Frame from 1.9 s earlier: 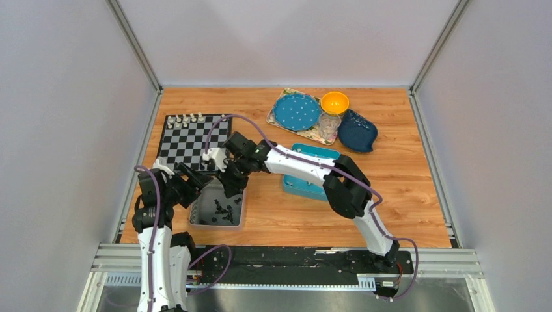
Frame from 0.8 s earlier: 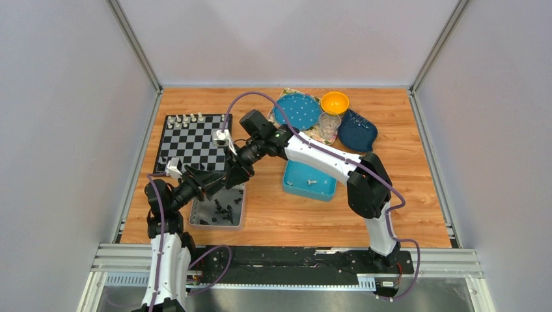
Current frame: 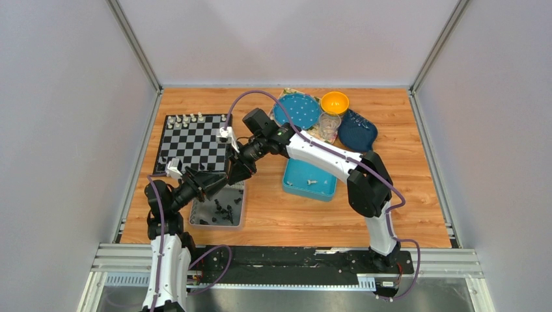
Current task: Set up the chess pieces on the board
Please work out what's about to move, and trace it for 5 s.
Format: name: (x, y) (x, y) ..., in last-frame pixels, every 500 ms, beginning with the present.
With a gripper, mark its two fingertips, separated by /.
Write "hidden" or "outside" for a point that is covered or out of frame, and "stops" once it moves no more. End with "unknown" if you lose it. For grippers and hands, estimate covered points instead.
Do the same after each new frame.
black chess piece: (229, 181) (229, 181) (229, 182) (229, 184) (230, 186) (230, 187) (230, 187) (230, 187) (226, 181) (220, 169) (217, 164)
robot's left gripper: (226, 180)/(225, 174) (226, 180)/(226, 175) (227, 181)/(227, 177) (228, 184)/(228, 180) (228, 184)/(228, 181) (229, 185)/(229, 182) (229, 185)/(229, 183) (229, 184)/(229, 184) (228, 184)/(228, 184) (214, 164)/(214, 164) (219, 160)/(219, 160)
robot's right gripper: (229, 183)/(229, 180) (229, 181)/(229, 178) (230, 184)/(230, 181) (231, 185)/(230, 183) (231, 191)/(231, 189) (232, 192)/(231, 189) (232, 190)/(232, 188) (232, 190)/(232, 188) (233, 189)/(232, 176) (250, 174)/(251, 160) (254, 180)/(255, 166)

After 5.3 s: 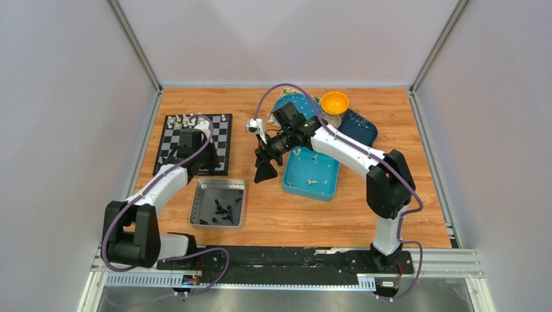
robot's left gripper: (219, 159)/(219, 159) (219, 157)/(219, 157) (219, 160)/(219, 160) (217, 161)/(221, 161) (214, 163)/(222, 163) (211, 142)/(222, 142) (192, 142)/(214, 140) (191, 167)/(213, 163) (202, 182)/(222, 179) (211, 191)/(227, 183) (211, 207)/(223, 199)
robot's right gripper: (255, 181)/(256, 167) (255, 182)/(256, 168) (255, 182)/(256, 168) (255, 182)/(256, 168) (255, 182)/(256, 168) (256, 183)/(257, 169) (261, 182)/(260, 164) (264, 182)/(264, 163) (274, 189)/(271, 165) (263, 185)/(261, 160) (263, 192)/(261, 169)

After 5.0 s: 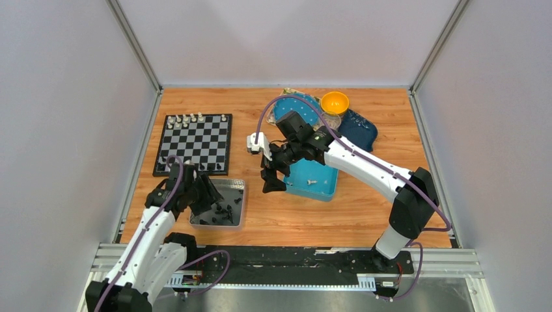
black chess piece: (217, 203) (217, 203) (217, 203) (217, 203) (217, 203) (217, 199) (221, 191) (225, 185) (227, 182) (229, 182) (233, 185)
robot's left gripper: (212, 206)/(223, 198) (210, 207)/(221, 202) (212, 201)/(219, 198) (215, 202)/(219, 200) (215, 199)/(217, 199) (214, 191)/(215, 191) (217, 184)/(218, 183) (223, 181)/(224, 180) (227, 178)/(228, 177) (228, 176)/(228, 175) (224, 183)/(233, 171)
robot's right gripper: (263, 191)/(261, 168) (263, 193)/(262, 171) (263, 193)/(263, 171) (263, 193)/(263, 171) (263, 193)/(263, 171) (261, 195)/(261, 174) (244, 198)/(248, 186) (230, 191)/(237, 184) (227, 189)/(233, 186) (230, 187)/(231, 186) (236, 194)/(237, 193)

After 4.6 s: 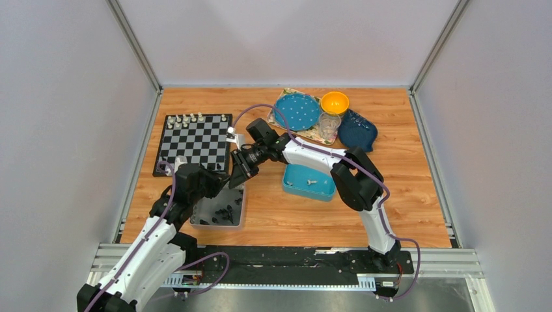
black chess piece: (229, 182) (234, 185) (238, 189) (240, 190) (240, 190) (226, 180) hidden hidden hidden hidden hidden
robot's left gripper: (228, 176)/(228, 175) (224, 183)/(233, 171) (232, 187)/(239, 178) (237, 186)/(241, 181) (240, 185)/(241, 184) (230, 178)/(231, 177) (193, 166)/(196, 165) (183, 164)/(185, 163) stops
robot's right gripper: (230, 187)/(231, 186) (236, 194)/(237, 193) (239, 195)/(238, 193) (241, 197)/(240, 195) (242, 198)/(241, 195) (245, 198)/(243, 188) (254, 191)/(252, 178) (257, 192)/(255, 179) stops

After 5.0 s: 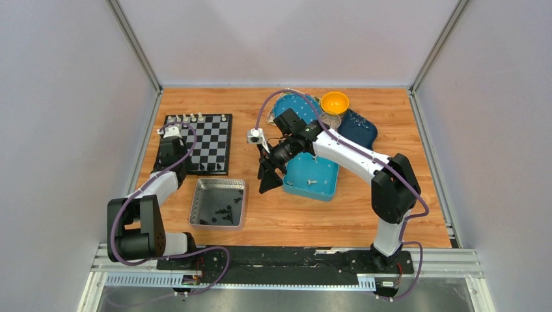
robot's left gripper: (184, 161)/(185, 161) (183, 160)/(185, 160) (183, 160)/(186, 160) (182, 161)/(186, 160) (182, 161)/(186, 160) (182, 161)/(185, 161) (181, 163)/(186, 161) (175, 151)/(184, 149) (172, 152)/(194, 147) (199, 180)/(215, 173) (216, 203)/(226, 202)

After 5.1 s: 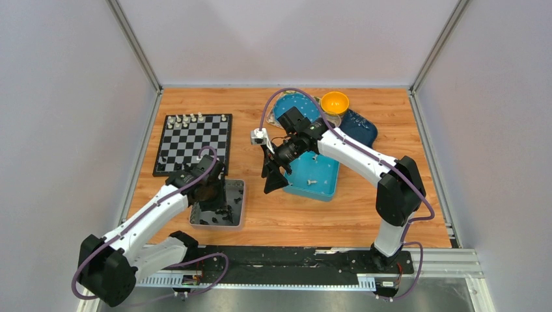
black chess piece: (223, 211) (223, 211) (223, 211) (223, 211) hidden hidden hidden (172, 158) stops
robot's left gripper: (217, 208)/(226, 207) (221, 208)/(227, 207) (222, 209)/(226, 209) (223, 210)/(224, 210) (223, 201)/(223, 201) (194, 163)/(194, 163) (172, 150)/(172, 150) (173, 154)/(173, 154) stops

